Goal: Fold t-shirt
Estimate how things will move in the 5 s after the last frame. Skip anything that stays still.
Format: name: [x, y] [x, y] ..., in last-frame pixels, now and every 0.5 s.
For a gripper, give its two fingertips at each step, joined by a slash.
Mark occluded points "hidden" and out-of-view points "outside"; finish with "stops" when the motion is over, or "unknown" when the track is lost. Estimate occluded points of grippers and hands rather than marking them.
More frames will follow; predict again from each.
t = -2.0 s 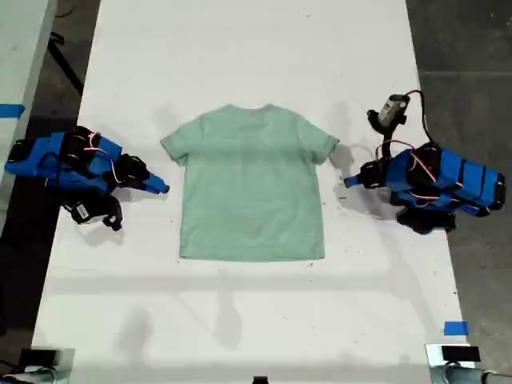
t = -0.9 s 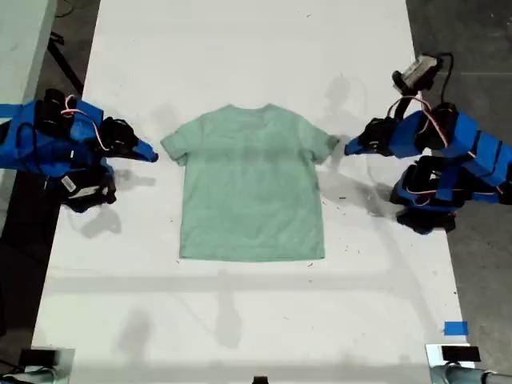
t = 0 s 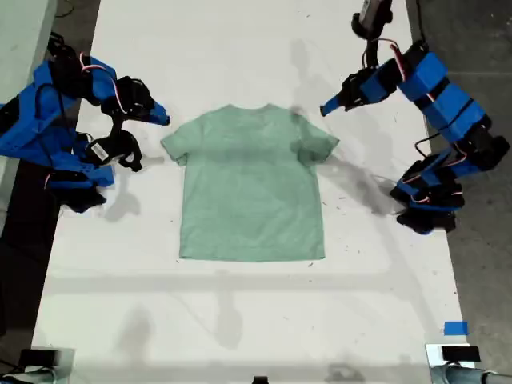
mint green t-shirt: [251, 182] [251, 182] [252, 182] [254, 182] [264, 178] [275, 174] [270, 176] stops
robot's left gripper: [166, 122]/[166, 122] [166, 123]/[166, 123] [166, 123]/[166, 123] [166, 122]/[166, 122] [166, 123]/[166, 123] [166, 125]/[166, 125] [164, 127]/[164, 127] [163, 126]/[163, 126] [172, 119]/[184, 117] [177, 109]/[193, 108] [186, 124]/[202, 124]
robot's right gripper: [345, 107]/[329, 109] [348, 126]/[332, 128] [346, 135]/[332, 137] [342, 141]/[338, 141] [354, 134]/[353, 134] [331, 113]/[330, 113] [280, 139]/[279, 139] [283, 128]/[268, 128] [320, 127]/[310, 127] [327, 137]/[317, 136] [327, 140]/[318, 139]

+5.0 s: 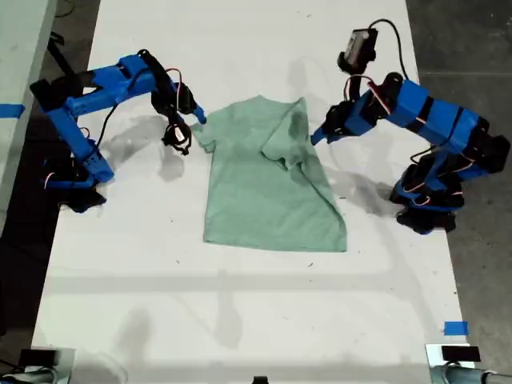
mint green t-shirt: [269, 177] [269, 177] [261, 173] [251, 169] [255, 170] stops
robot's left gripper: [186, 124]/[202, 124] [189, 131]/[205, 131] [189, 130]/[189, 130] [193, 112]/[194, 112] [247, 120]/[248, 120] [261, 124]/[272, 126] [239, 133]/[250, 138] [214, 177]/[224, 185] [214, 182]/[224, 190] stops
robot's right gripper: [327, 140]/[318, 139] [331, 141]/[321, 140] [335, 143]/[326, 142] [339, 145]/[331, 144] [341, 149]/[333, 148] [344, 154]/[337, 152] [344, 160]/[337, 159] [342, 193]/[329, 197] [338, 202]/[325, 207] [334, 207]/[321, 212] [327, 209]/[327, 210]

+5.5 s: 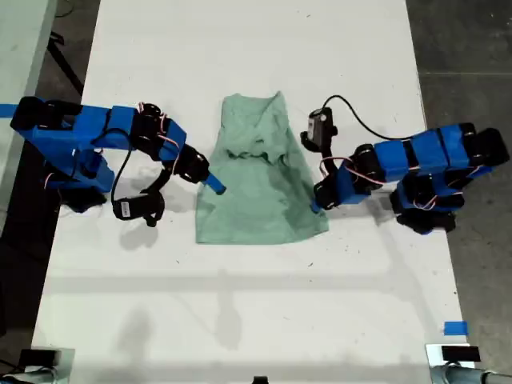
mint green t-shirt: [258, 175] [251, 175] [248, 174] [248, 174] [248, 174] [246, 175] [242, 177] [238, 178] [247, 183] stops
robot's left gripper: [210, 183]/[219, 190] [209, 183]/[218, 190] [206, 183]/[215, 190] [186, 199]/[197, 204] [182, 210]/[195, 212] [189, 218]/[201, 221] [180, 211]/[181, 211] [201, 214]/[201, 215] [239, 230]/[246, 234] [220, 208]/[237, 218] [187, 234]/[202, 245]
robot's right gripper: [318, 206]/[317, 206] [273, 218]/[272, 219] [278, 206]/[265, 210] [317, 183]/[307, 185] [328, 184]/[320, 184] [328, 184]/[319, 185] [332, 185]/[324, 185] [331, 185]/[324, 185] [330, 190]/[323, 190] [330, 197]/[323, 197] [311, 226]/[298, 229]

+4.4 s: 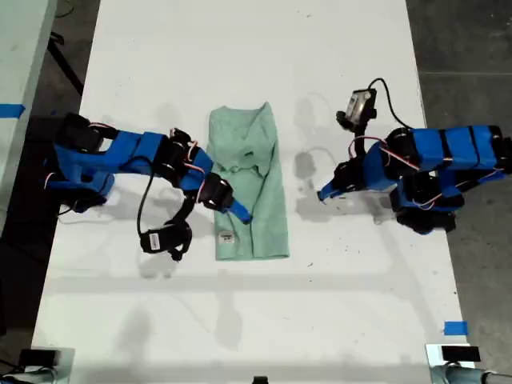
mint green t-shirt: [247, 183] [247, 183] [247, 183] [247, 183] [247, 183] [243, 202] [237, 216] [233, 212] [237, 192] [239, 188] [239, 187]
robot's left gripper: [229, 213]/[245, 222] [187, 228]/[202, 238] [193, 242]/[209, 252] [204, 246]/[221, 255] [218, 248]/[233, 255] [214, 254]/[216, 255] [193, 293]/[194, 294] [211, 222]/[212, 223] [218, 171]/[219, 171] [193, 111]/[211, 110] [149, 122]/[158, 119]
robot's right gripper: [330, 194]/[324, 194] [317, 221]/[307, 223] [300, 234]/[284, 238] [296, 237]/[280, 242] [291, 240]/[277, 245] [274, 248]/[273, 249] [270, 291]/[269, 291] [260, 227]/[259, 227] [263, 180]/[262, 181] [304, 128]/[283, 127] [360, 146]/[350, 142]

